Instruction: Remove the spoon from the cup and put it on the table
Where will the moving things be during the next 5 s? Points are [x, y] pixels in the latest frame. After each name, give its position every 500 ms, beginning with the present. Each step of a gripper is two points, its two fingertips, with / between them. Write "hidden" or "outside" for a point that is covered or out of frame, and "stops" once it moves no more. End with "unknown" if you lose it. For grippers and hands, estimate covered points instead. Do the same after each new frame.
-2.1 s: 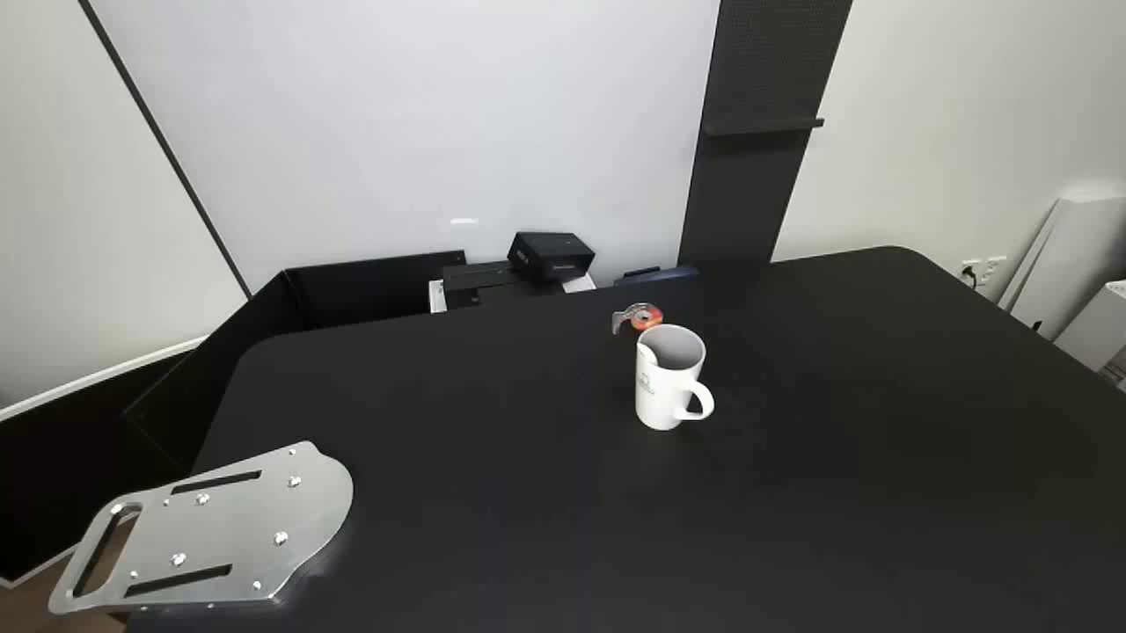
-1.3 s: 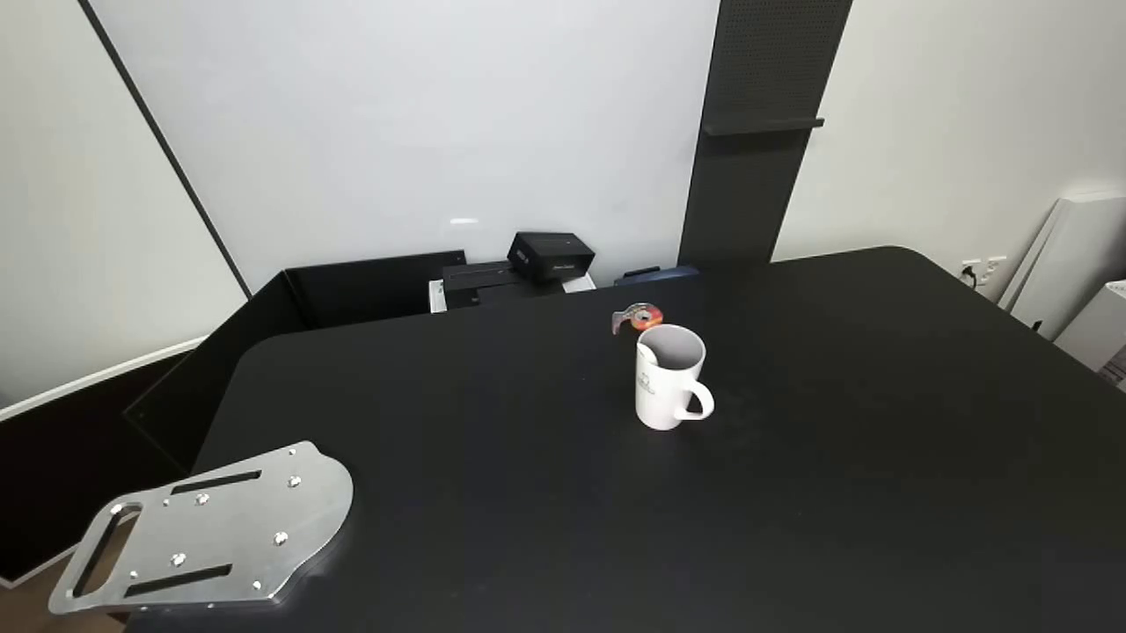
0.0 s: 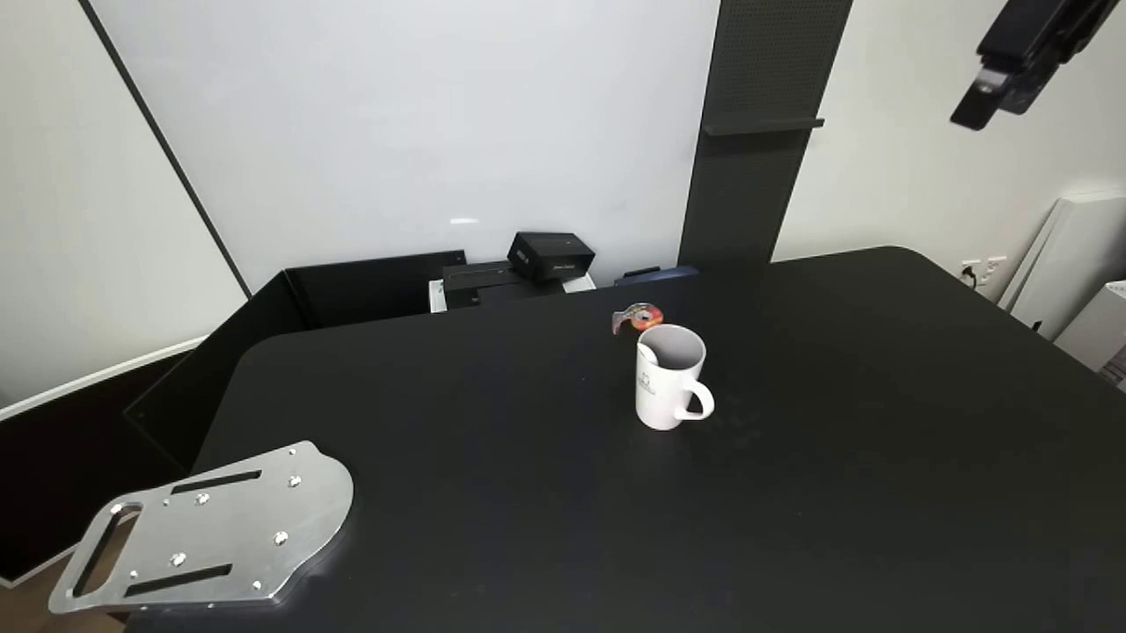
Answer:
gripper: [1009, 107]/[969, 122] [904, 170]/[861, 202] [865, 188]/[794, 216] [809, 221]/[724, 240] [762, 245]/[680, 257] [724, 269]/[645, 279] [698, 288]/[620, 295] [697, 288]/[619, 295] [697, 289]/[619, 295] [713, 284]/[636, 293] [710, 282]/[636, 292]

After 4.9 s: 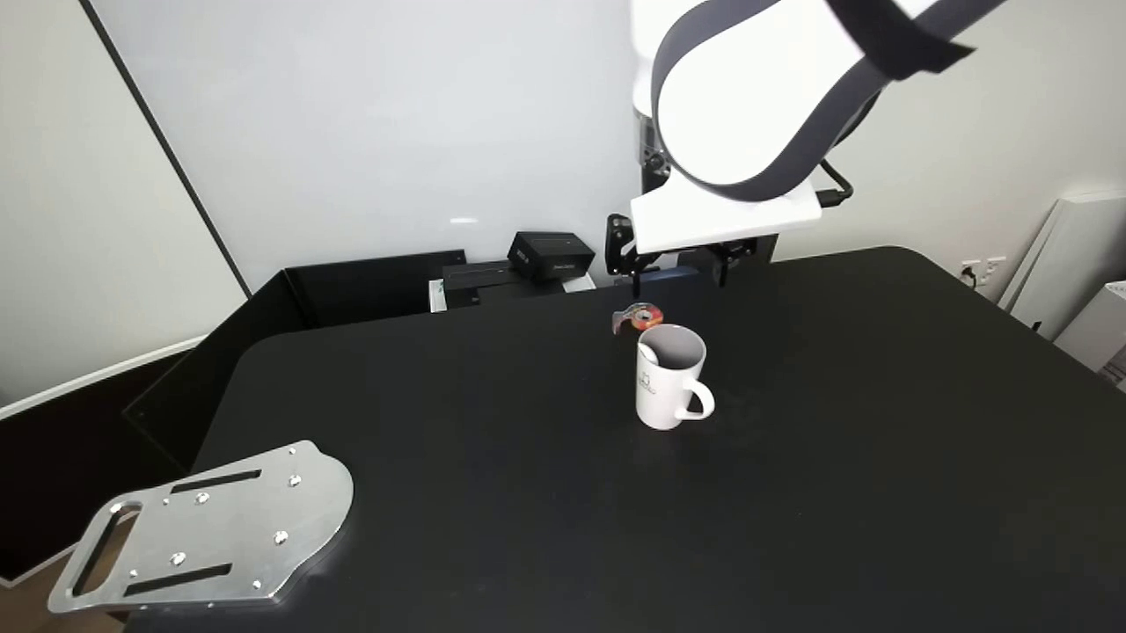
gripper: [713, 280]/[639, 291] [700, 291]/[629, 303] [696, 300]/[626, 313] [697, 310]/[628, 324] [695, 319]/[626, 334] [695, 324]/[626, 340] [689, 335]/[622, 351] [683, 334]/[616, 349] [673, 337]/[624, 349] [657, 345]/[642, 348] [657, 339]/[652, 341]

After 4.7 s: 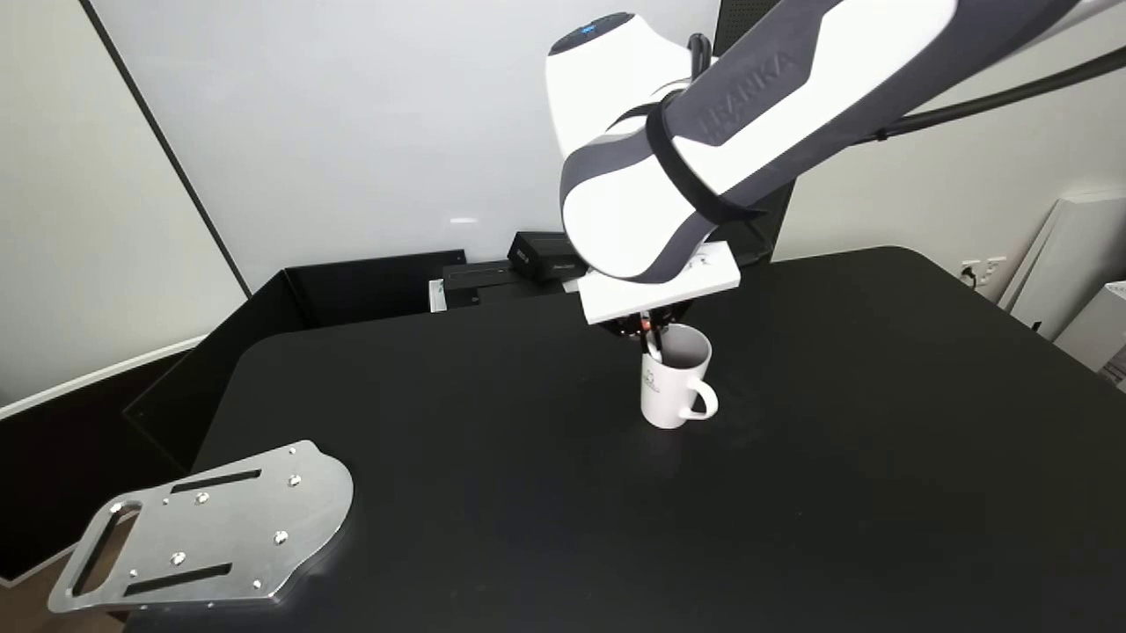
white plastic spoon: [655, 376] [651, 365] [650, 347] [652, 317] [669, 276] [723, 298] [774, 323] [796, 363] [806, 389] [799, 408] [786, 423]
gripper: [654, 343]/[646, 345] [656, 334]/[651, 336] [654, 312]/[649, 313] [659, 281]/[654, 282] [683, 233]/[677, 234] [750, 238]/[744, 239] [800, 281]/[793, 281] [832, 329]/[826, 328] [847, 353]/[842, 352] [839, 374]/[834, 374] [830, 393]/[825, 393]

